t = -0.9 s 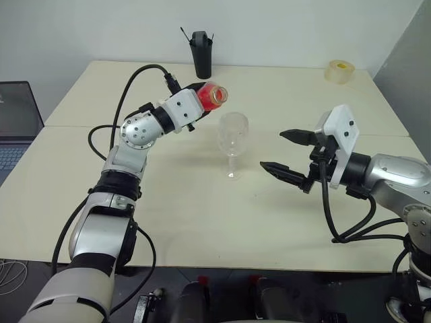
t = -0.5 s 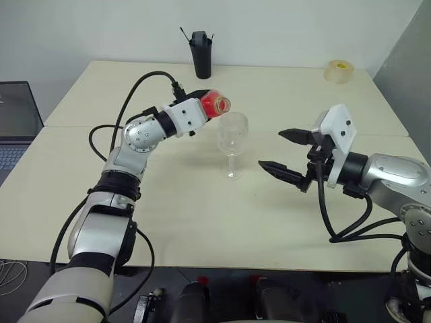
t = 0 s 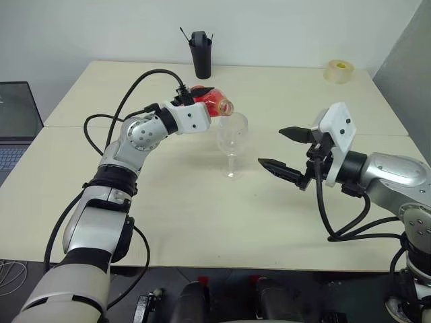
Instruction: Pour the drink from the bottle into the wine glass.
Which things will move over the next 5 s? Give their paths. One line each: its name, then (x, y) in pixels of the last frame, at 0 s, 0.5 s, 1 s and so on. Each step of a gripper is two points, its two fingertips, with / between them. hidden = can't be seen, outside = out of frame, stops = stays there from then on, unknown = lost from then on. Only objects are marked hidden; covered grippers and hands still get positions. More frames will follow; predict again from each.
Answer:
plastic bottle of red drink: (207, 102) (207, 98) (207, 96) (206, 95) (206, 94) (206, 93) (206, 92) (206, 90) (205, 87) (205, 86) (159, 101)
left gripper: (215, 87)/(209, 116) (216, 84)/(209, 113) (216, 83)/(208, 112) (216, 83)/(207, 111) (216, 83)/(207, 110) (216, 81)/(206, 110) (215, 80)/(206, 109) (215, 78)/(205, 107) (213, 74)/(205, 103) (212, 71)/(206, 100) (146, 94)/(167, 101)
right gripper: (278, 131)/(258, 159) (279, 129)/(257, 157) (278, 129)/(257, 157) (277, 130)/(256, 156) (276, 130)/(256, 156) (276, 129)/(256, 155) (275, 129)/(255, 155) (275, 129)/(255, 155) (274, 130)/(253, 156) (272, 131)/(252, 158) (267, 112)/(246, 141)

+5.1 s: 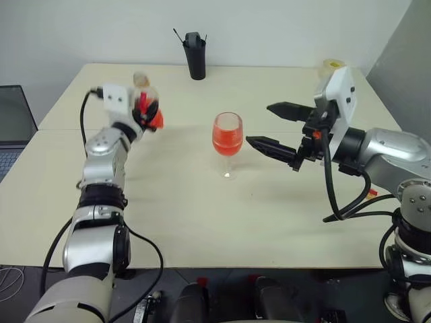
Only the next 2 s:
plastic bottle of red drink: (148, 104) (145, 133) stops
left gripper: (130, 100)/(157, 101) (126, 131)/(152, 126) (129, 126)/(160, 129) (128, 126)/(159, 129) (124, 129)/(152, 133)
right gripper: (266, 108)/(245, 137) (242, 124)/(225, 155) (244, 123)/(226, 154) (246, 123)/(228, 153) (255, 120)/(237, 149)

